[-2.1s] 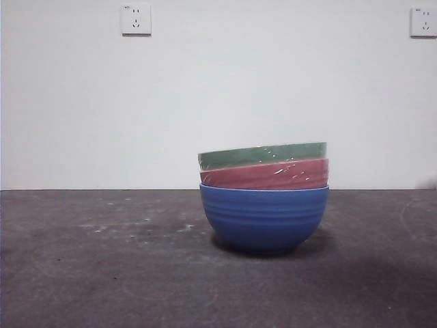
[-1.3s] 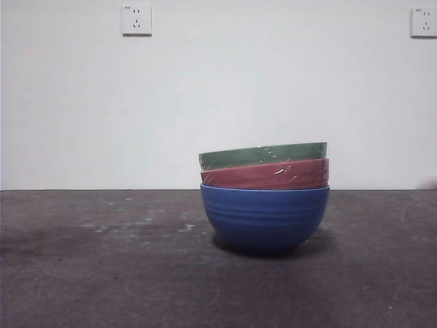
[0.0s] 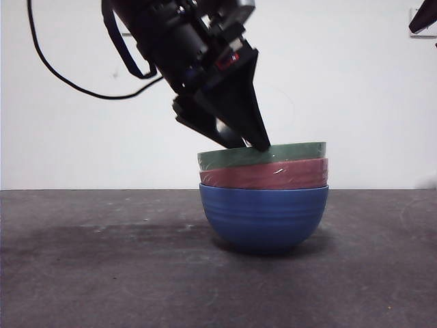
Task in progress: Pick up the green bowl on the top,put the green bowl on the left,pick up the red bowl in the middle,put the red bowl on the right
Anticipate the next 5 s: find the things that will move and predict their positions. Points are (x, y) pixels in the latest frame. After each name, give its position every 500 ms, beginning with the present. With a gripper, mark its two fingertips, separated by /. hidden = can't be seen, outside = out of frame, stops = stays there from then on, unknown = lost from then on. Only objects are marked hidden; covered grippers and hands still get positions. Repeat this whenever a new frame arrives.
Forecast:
green bowl: (264, 180) (255, 163) (235, 128) (186, 132) (89, 169) (84, 207) (83, 216) stops
red bowl: (265, 195) (256, 183) (248, 164) (256, 165) (257, 165) (257, 165) (257, 165) (257, 165) (273, 166) (329, 130) (403, 69)
blue bowl: (264, 218) (258, 215) (251, 214) (256, 219) (257, 219) (257, 219) (257, 219) (257, 219) (266, 214) (269, 211) (264, 213)
left gripper: (265, 148)/(246, 150) (262, 148)/(248, 142) (258, 104)/(247, 101) (215, 109)/(205, 105) (124, 150)/(115, 144) (122, 189)/(110, 184) (87, 101)/(94, 88) outside outside outside outside
right gripper: (411, 29)/(436, 46) (411, 29)/(436, 46) (411, 29)/(436, 46) (411, 30)/(436, 46) (411, 30)/(436, 46) (400, 28)/(423, 49) (332, 15)/(357, 42) (262, 71)/(288, 85) (251, 135)/(267, 133) (300, 110)/(310, 105) (374, 51)/(385, 46)

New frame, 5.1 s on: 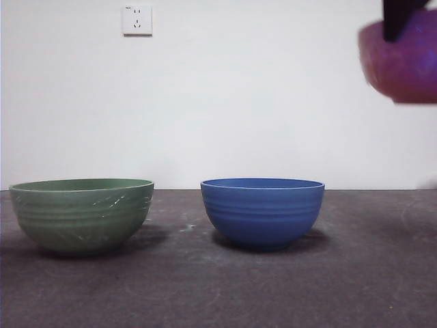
red bowl: (418, 57) (405, 186) (384, 230) stops
blue bowl: (263, 213) (261, 213) (251, 213) stops
right gripper: (389, 39)/(400, 33) (354, 161)/(370, 154) (322, 164)/(347, 160) (357, 4)/(379, 14) (432, 6)/(436, 20) outside outside outside outside outside outside

